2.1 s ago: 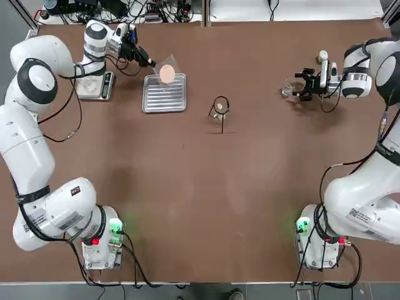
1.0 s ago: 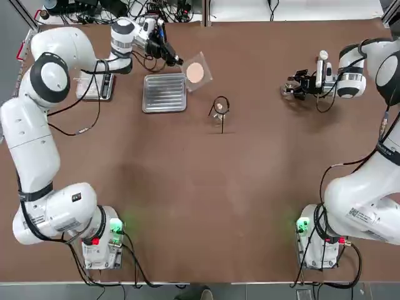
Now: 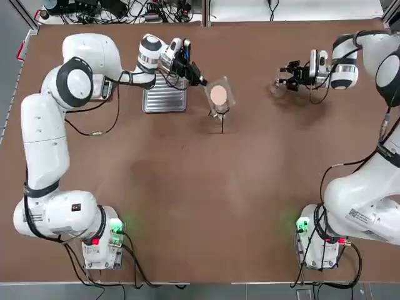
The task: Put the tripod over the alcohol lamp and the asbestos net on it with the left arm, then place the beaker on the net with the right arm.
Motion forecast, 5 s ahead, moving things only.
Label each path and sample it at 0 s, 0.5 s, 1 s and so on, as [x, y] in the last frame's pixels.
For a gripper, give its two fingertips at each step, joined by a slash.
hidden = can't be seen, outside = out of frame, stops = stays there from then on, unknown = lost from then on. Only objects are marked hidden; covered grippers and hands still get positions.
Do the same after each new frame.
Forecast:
square wire gauze asbestos net: [219, 95] [223, 102] [222, 103] stops
small clear glass beaker: [280, 80] [275, 62] [266, 57] [260, 57] [257, 58] [254, 60] [248, 63] [239, 70] [230, 79] [224, 89] [224, 93]
left gripper: [208, 82]/[206, 85] [211, 89]/[209, 92] [211, 91]/[209, 94] [211, 93]/[209, 95] [211, 93]/[209, 96] [211, 93]/[209, 96] [210, 88]/[207, 96] [202, 79]/[198, 89] [186, 69]/[179, 76] [164, 57]/[154, 59] [143, 50]/[130, 46]
right gripper: [280, 70]/[278, 82] [274, 54]/[272, 66] [266, 48]/[264, 61] [259, 48]/[258, 61] [256, 49]/[255, 61] [253, 50]/[251, 62] [247, 54]/[245, 66] [238, 62]/[236, 73] [229, 71]/[227, 83] [223, 81]/[220, 92] [222, 85]/[220, 97]

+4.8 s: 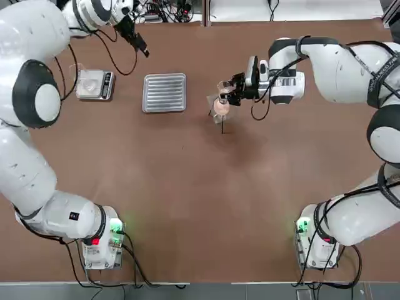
left gripper: [148, 55]/[138, 51] [135, 43]/[119, 40] outside outside outside outside outside outside outside outside outside
right gripper: [223, 84]/[221, 96] [221, 86]/[219, 98] [221, 88]/[218, 100] [222, 89]/[219, 101] [220, 90]/[217, 102] [220, 90]/[217, 102] [220, 89]/[217, 101] [222, 88]/[218, 103] [224, 87]/[219, 104] [225, 87]/[220, 106] [228, 84]/[223, 103]

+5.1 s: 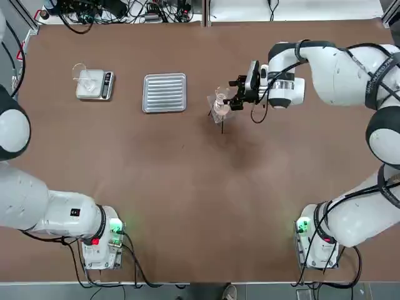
right gripper: [229, 83]/[224, 102] [237, 77]/[231, 96] [254, 40]/[246, 60] [273, 7]/[264, 32] [286, 0]/[278, 20] [289, 0]/[280, 7] outside outside outside outside outside

